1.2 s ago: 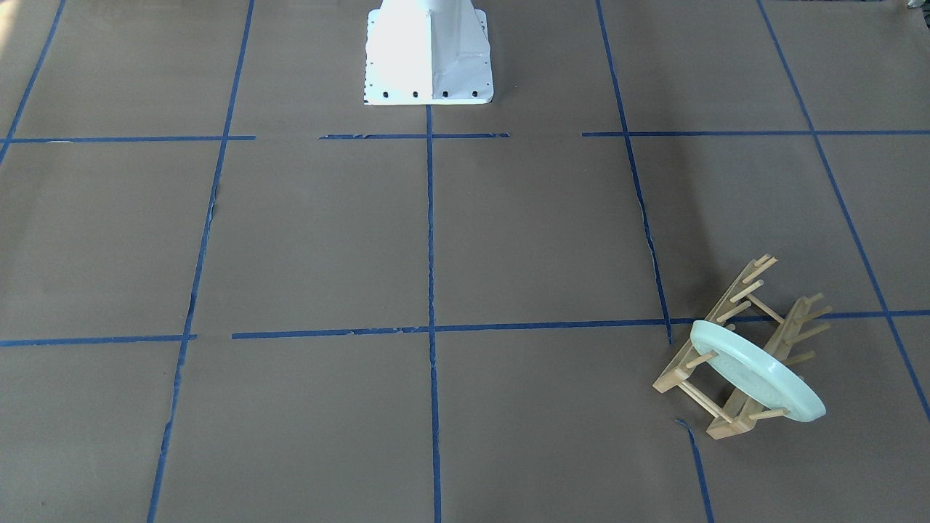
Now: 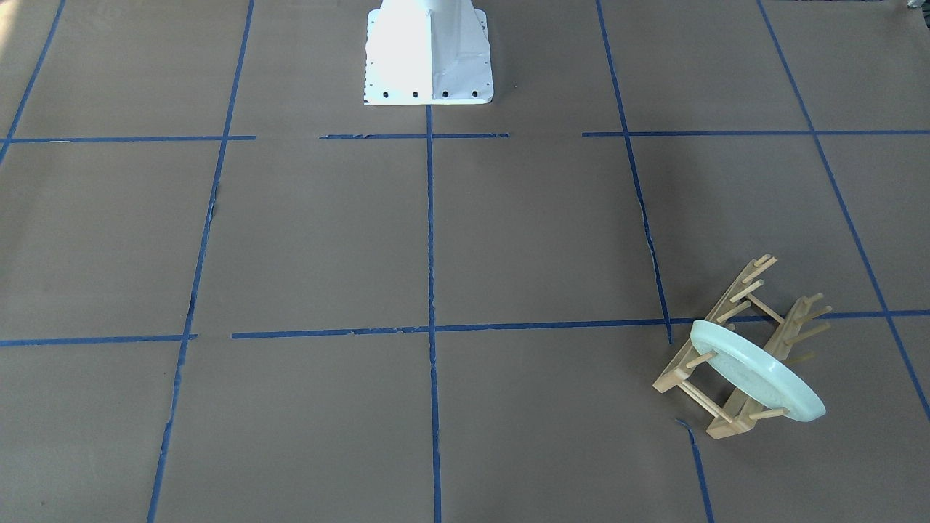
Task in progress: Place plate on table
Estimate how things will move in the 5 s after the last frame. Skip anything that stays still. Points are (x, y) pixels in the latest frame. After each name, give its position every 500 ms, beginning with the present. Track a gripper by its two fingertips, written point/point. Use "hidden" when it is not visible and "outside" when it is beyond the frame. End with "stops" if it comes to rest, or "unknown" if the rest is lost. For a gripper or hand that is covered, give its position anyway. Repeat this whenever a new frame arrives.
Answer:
pale green plate: (757, 370) (757, 370) (757, 370) (757, 370) (757, 370) (757, 370) (773, 360) (803, 341) (767, 297) (684, 262) (601, 227)
robot's left gripper: outside outside outside (822, 348)/(838, 376) (793, 361)/(806, 389) (787, 378)/(793, 395) (787, 385)/(788, 388) (836, 363)/(837, 364) (802, 309)/(803, 310) (618, 262)/(617, 263) (543, 233)/(542, 234)

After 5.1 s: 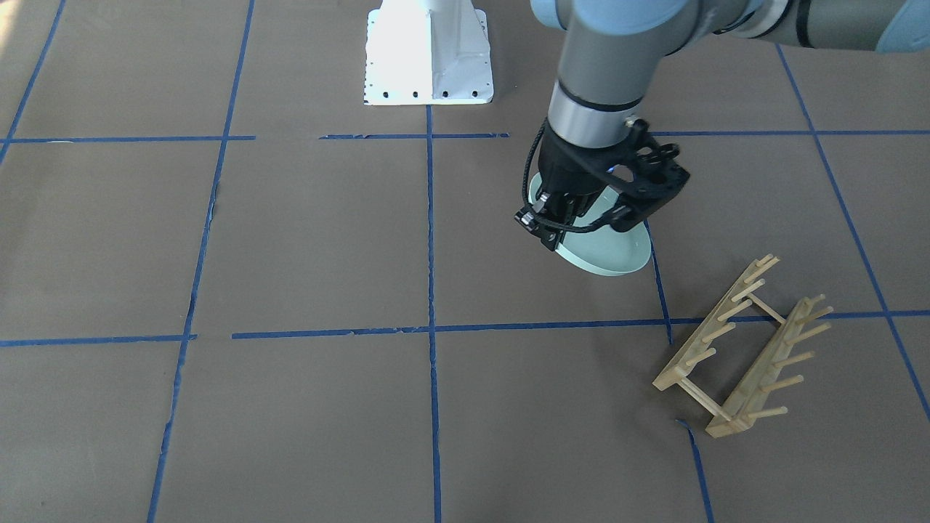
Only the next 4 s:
pale green plate: (590, 222) (568, 212) (546, 201) stops
robot's left gripper: (539, 228)/(538, 229) (510, 208)/(509, 209) (504, 216)/(503, 216) (522, 214)/(498, 225) (663, 243)/(597, 251) outside/(895, 258) outside outside outside

